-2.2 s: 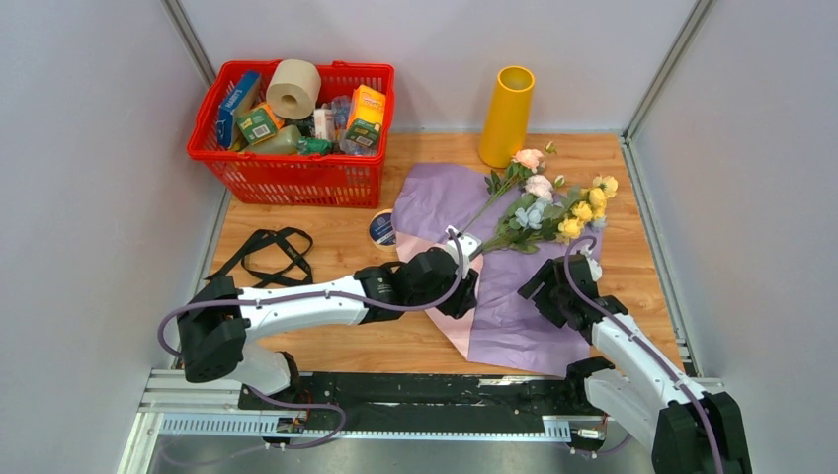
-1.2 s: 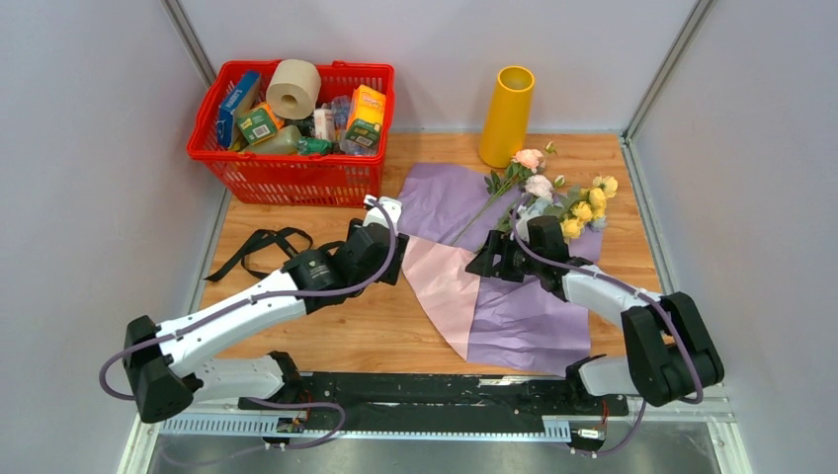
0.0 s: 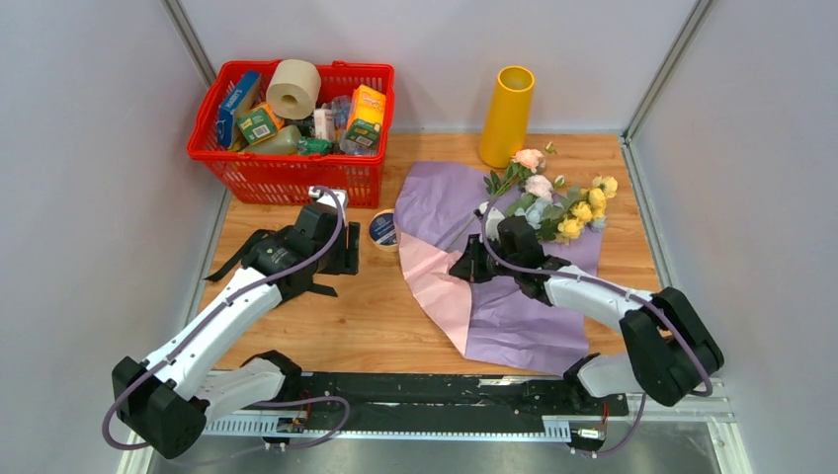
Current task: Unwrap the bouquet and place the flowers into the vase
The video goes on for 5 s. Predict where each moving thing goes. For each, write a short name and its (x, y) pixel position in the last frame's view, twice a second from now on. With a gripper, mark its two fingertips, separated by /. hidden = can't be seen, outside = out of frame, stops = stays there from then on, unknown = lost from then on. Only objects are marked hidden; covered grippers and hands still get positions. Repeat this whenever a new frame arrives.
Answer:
purple and pink wrapping paper: (500, 263) (498, 264) (492, 258) (485, 267) (479, 274) stops
peach rose stem: (504, 192) (504, 192) (504, 192) (504, 192) (504, 192) (504, 192) (504, 192) (504, 192) (505, 192) (508, 192) (519, 167)
robot's left gripper: (330, 258)/(356, 260) (333, 259)/(359, 260) (373, 255)/(394, 258) (389, 265)/(404, 267) (360, 300)/(377, 299) (358, 280)/(380, 280) (351, 258)/(375, 264) (339, 255)/(363, 260) stops
robot's right gripper: (449, 272)/(449, 272) (401, 314)/(412, 308) (387, 327)/(404, 315) (391, 304)/(403, 294) (429, 289)/(444, 286) (466, 245)/(482, 250) (481, 213)/(495, 223) (475, 209)/(486, 218) (482, 213)/(487, 218) (488, 211)/(491, 214) (497, 188)/(498, 189)

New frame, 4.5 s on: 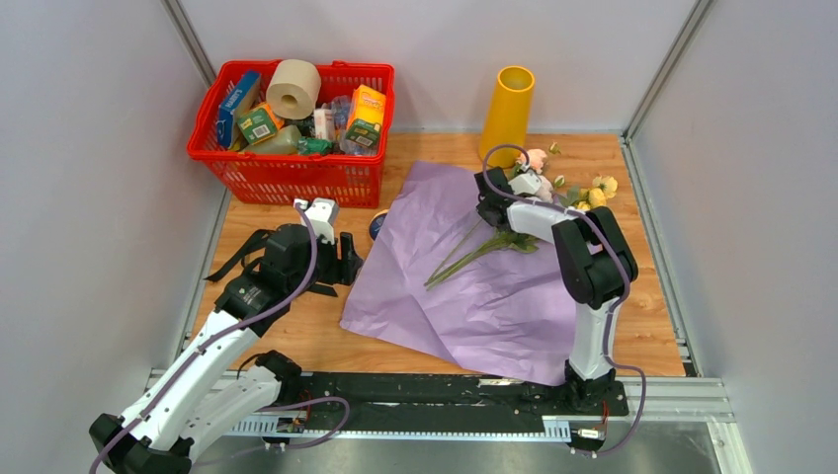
peach rose stem: (508, 192) (520, 164) (548, 64) (546, 11) (532, 19) (527, 42) (531, 54) stops
robot's right gripper: (488, 211)/(490, 213) (499, 183)/(500, 183) (522, 102)/(522, 102) (549, 13)/(550, 13) outside (524, 69)/(527, 69) (529, 69)/(554, 74) (499, 181)/(516, 189) (494, 218)/(504, 227) (500, 223)/(508, 234) (493, 227)/(500, 236)

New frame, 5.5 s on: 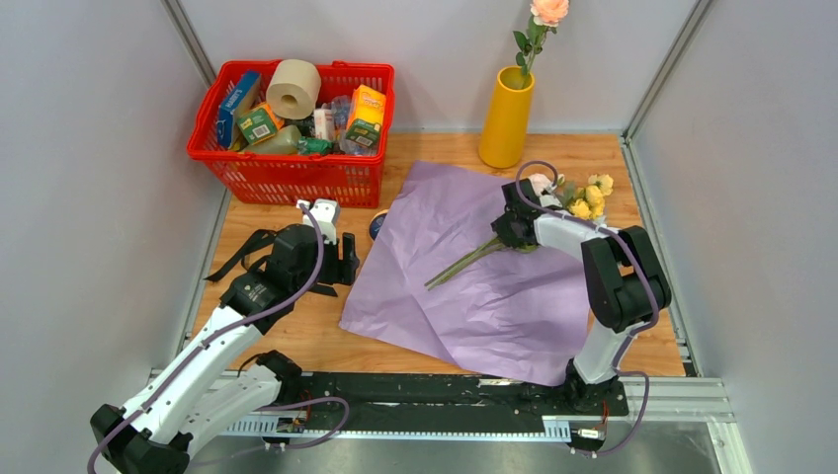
pale pink rose stem: (512, 216) (511, 213) (512, 207) (524, 180) (541, 140) (554, 55) (545, 18) (533, 16) (527, 34) (524, 53) (524, 55)
robot's right gripper: (496, 229)/(501, 235) (499, 228)/(501, 230) (499, 217)/(500, 218) (502, 201)/(503, 202) (515, 165)/(515, 165) (538, 85)/(539, 85) (553, 8)/(554, 8) (532, 25)/(533, 25) (519, 62)/(531, 63) (519, 80)/(542, 86) (509, 164)/(520, 174)

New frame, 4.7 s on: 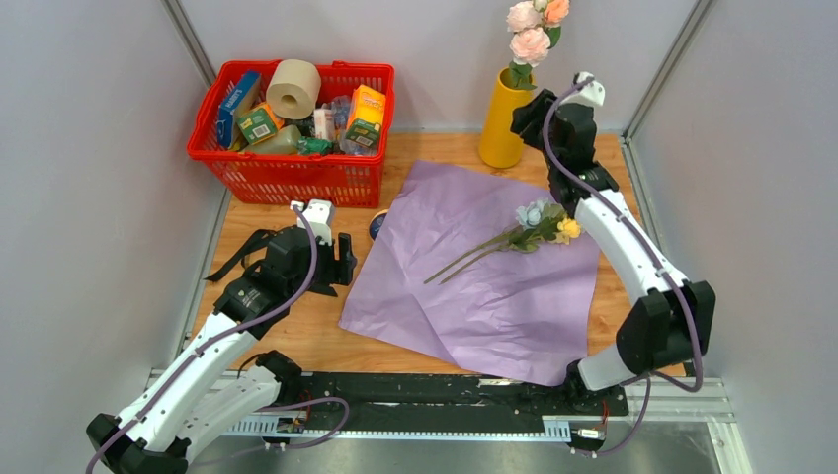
yellow flower stem: (553, 224) (553, 224) (553, 224) (553, 224) (553, 224) (553, 223) (552, 221) (558, 206) (583, 173) (609, 139) (600, 80)
robot's right gripper: (516, 112)/(534, 120) (500, 203)/(510, 215) (493, 237)/(500, 246) (503, 245)/(508, 252) (504, 245)/(509, 252) (506, 238)/(511, 246) (505, 243)/(510, 250) (511, 245)/(511, 245) (528, 232)/(529, 232) (542, 189)/(542, 189) (547, 88)/(547, 88)

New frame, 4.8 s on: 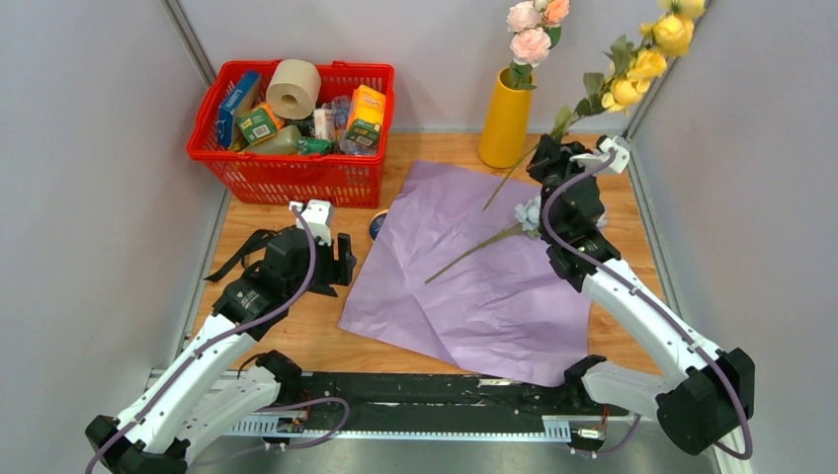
yellow flower stem: (614, 92) (587, 69) (559, 46) (537, 27) (538, 24) (542, 19) (545, 15) (537, 30) (524, 41) (500, 51) (488, 53)
robot's right gripper: (546, 138)/(547, 138) (552, 54)/(552, 54) (539, 18)/(539, 18) (517, 47)/(517, 47) (517, 43)/(517, 43) (524, 31)/(524, 31) (528, 14)/(528, 13) (520, 51)/(521, 51) (514, 73)/(519, 73) (513, 71)/(535, 73) (476, 48)/(514, 34)

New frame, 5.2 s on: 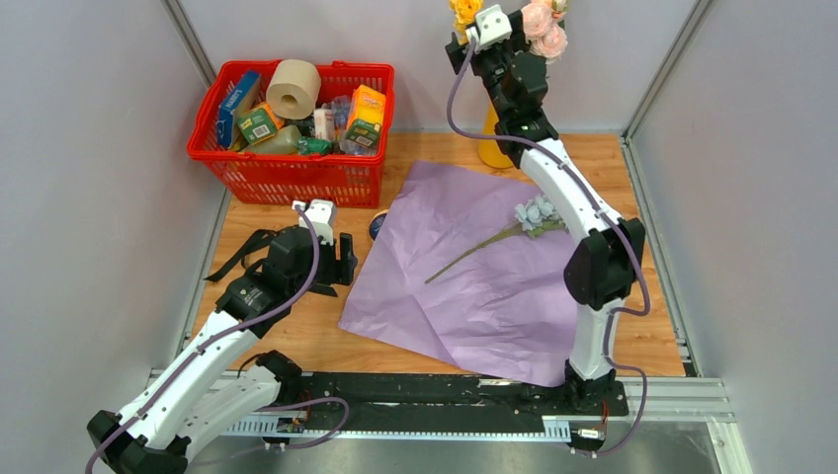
light blue flower stem: (530, 225) (530, 225) (530, 225) (530, 225) (531, 225) (532, 224) (533, 224) (533, 224) (544, 214) (581, 151) (608, 63)
robot's right gripper: (459, 34)/(499, 14) (484, 40)/(497, 36) (491, 54)/(514, 50) (497, 59)/(534, 56) (508, 162)/(524, 174) (503, 224)/(511, 240) (495, 235)/(500, 249) (493, 234)/(498, 247) (500, 236)/(500, 238) (530, 175)/(532, 177) (534, 86)/(537, 87)

